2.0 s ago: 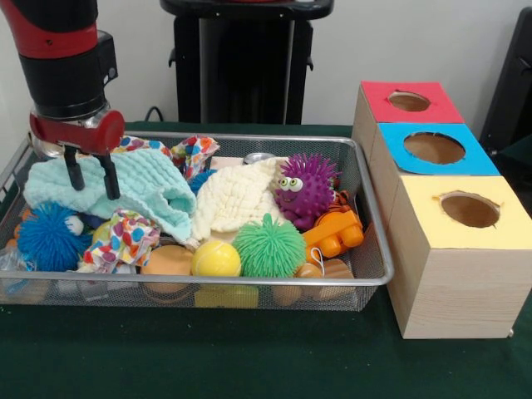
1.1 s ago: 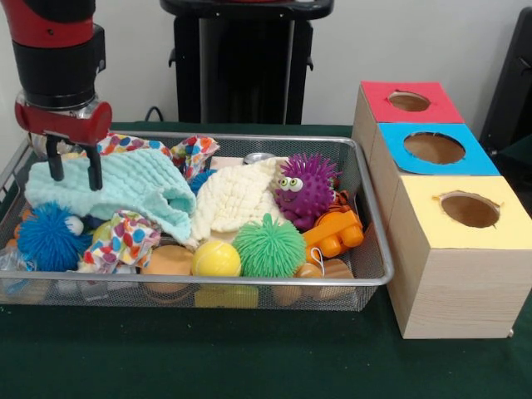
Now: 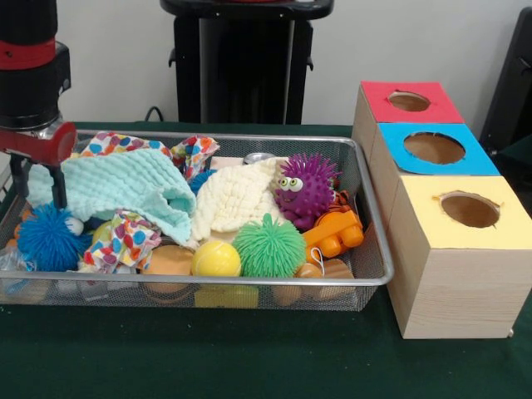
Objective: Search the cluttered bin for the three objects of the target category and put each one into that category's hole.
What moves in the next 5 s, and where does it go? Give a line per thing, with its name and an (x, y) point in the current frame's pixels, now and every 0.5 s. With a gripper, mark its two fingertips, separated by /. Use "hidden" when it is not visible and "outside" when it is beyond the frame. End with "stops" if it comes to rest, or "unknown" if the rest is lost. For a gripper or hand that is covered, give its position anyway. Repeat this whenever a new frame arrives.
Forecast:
blue spiky ball with eyes: (52, 239) (52, 239) (51, 245) (50, 249) (53, 247) (54, 248) (47, 234) (45, 201) (45, 171) (56, 159) (57, 155)
gripper: (50, 205)/(21, 198) (43, 218)/(13, 210) (35, 242)/(5, 234) (39, 259)/(8, 253) (26, 254)/(19, 253) (25, 256)/(25, 256) (24, 233)/(24, 233) (30, 184)/(30, 184) (35, 150)/(35, 150) (49, 137)/(49, 137) (51, 129)/(51, 129)

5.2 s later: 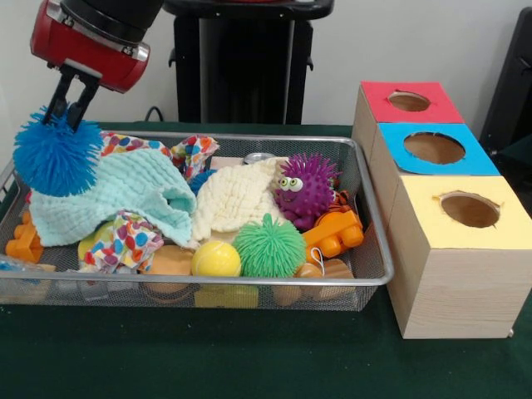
blue spiky ball with eyes: (57, 154) (80, 160) (137, 166) (167, 168) (148, 185) (136, 186) stops
gripper: (50, 129)/(50, 129) (70, 137)/(70, 137) (134, 146)/(134, 146) (165, 140)/(163, 140) (172, 140)/(140, 132) (172, 151)/(140, 144) (182, 167)/(152, 162) (208, 171)/(180, 168) (199, 163)/(172, 160) (140, 162)/(113, 157) (72, 181)/(46, 175)

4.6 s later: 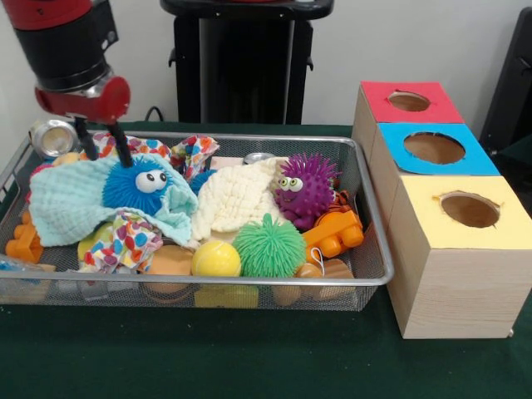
gripper: (119, 165)/(93, 161) (63, 187)/(37, 180) (43, 218)/(16, 210) (46, 247)/(20, 240) (36, 259)/(9, 252) (12, 258)/outside outside outside outside outside outside

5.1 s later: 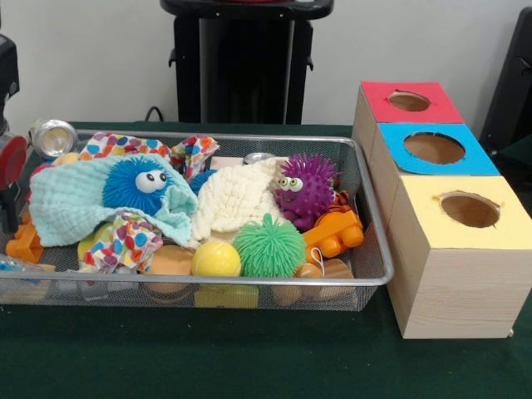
gripper: outside outside outside (6, 268)/outside (31, 270)/outside (39, 275)/(4, 268) (39, 275)/(4, 268) (39, 274)/(4, 267) stops

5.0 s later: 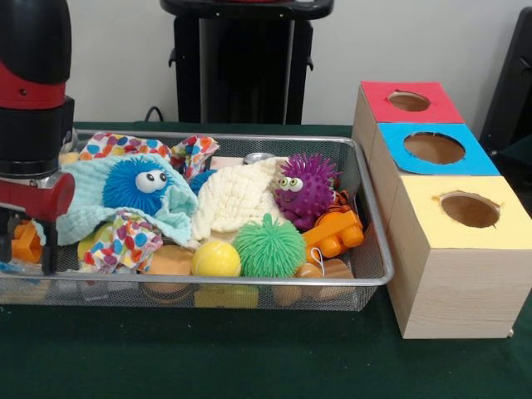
gripper: (37, 271)/(3, 264) (36, 271)/(3, 264) (44, 262)/(13, 256) (47, 248)/(19, 243) (40, 247)/(14, 241) (43, 244)/(17, 239) (52, 238)/(26, 233) (52, 238)/(26, 233) (45, 241)/(19, 236) (37, 247)/(11, 241) (37, 259)/(11, 253)

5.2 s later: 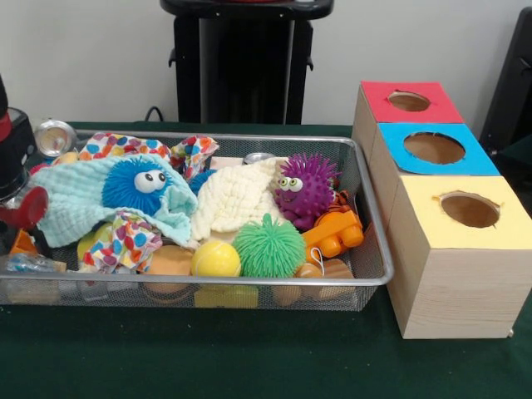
orange toy block: (23, 247) (22, 250) (22, 250) (22, 244) (15, 238) (12, 238) (17, 241) stops
gripper: (37, 260)/(11, 254) (37, 261)/(12, 254) (37, 261)/(12, 254) (37, 257)/(9, 251) (31, 249)/(1, 243) (15, 242)/outside (2, 251)/outside outside outside outside (10, 277)/outside

